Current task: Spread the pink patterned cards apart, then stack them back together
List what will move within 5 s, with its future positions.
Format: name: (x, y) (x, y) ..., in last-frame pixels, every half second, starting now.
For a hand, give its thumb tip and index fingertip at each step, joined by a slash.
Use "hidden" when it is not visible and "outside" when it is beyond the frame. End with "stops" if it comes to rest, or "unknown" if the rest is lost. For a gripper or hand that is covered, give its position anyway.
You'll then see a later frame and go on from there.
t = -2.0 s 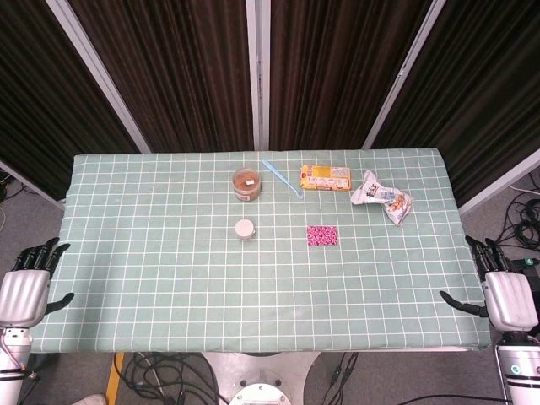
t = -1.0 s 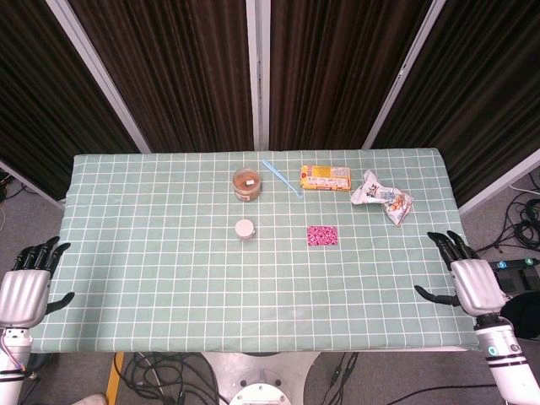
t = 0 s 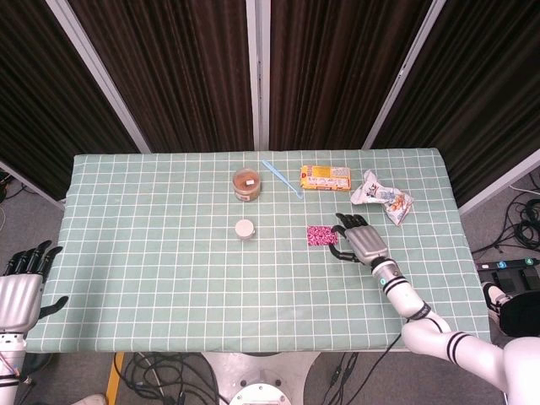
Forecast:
pink patterned card: (322, 235) (322, 235) (322, 239) (323, 254) (324, 265) (324, 267) (322, 272) stops
pink patterned card: hidden hidden (322, 238) (323, 242) (323, 246) (323, 246) (323, 246) (323, 246) (331, 247) (354, 254) (354, 254)
right robot hand: (330, 244)/(332, 230) (320, 240)/(323, 228) (316, 244)/(318, 232) (318, 261)/(319, 248) (320, 272)/(320, 258) (320, 270)/(321, 255) (321, 273)/(321, 258) (310, 260)/(312, 246) (320, 262)/(321, 247) (345, 266)/(348, 251) (325, 258)/(329, 237)

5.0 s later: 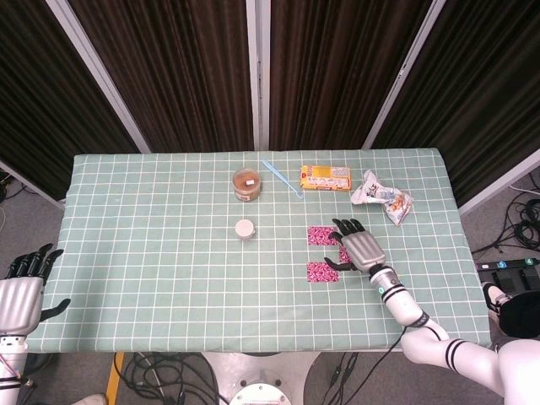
pink patterned card: (322, 235) (322, 235) (322, 235) (322, 235) (321, 233) (316, 255) (319, 268) (321, 272) stops
right robot hand: (325, 258)/(329, 237) (326, 252)/(321, 225) (323, 248)/(321, 224) (323, 246)/(321, 224) (321, 243)/(320, 223) (318, 266)/(313, 244) (321, 279)/(316, 257) (323, 283)/(319, 261) (324, 282)/(321, 256) (347, 267)/(348, 242) (350, 266)/(352, 243)

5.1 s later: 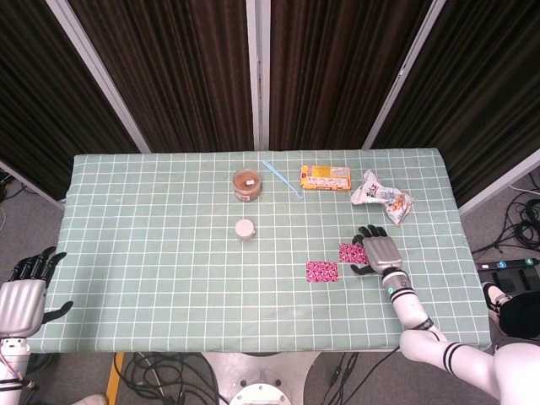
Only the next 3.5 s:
pink patterned card: (354, 254) (354, 254) (354, 255) (347, 254) (322, 268) stops
right robot hand: (351, 266)/(353, 243) (350, 264)/(353, 244) (349, 263)/(353, 244) (343, 263)/(346, 244) (322, 278)/(321, 257) (319, 281)/(319, 260) (332, 271)/(332, 246) (386, 266)/(395, 229)

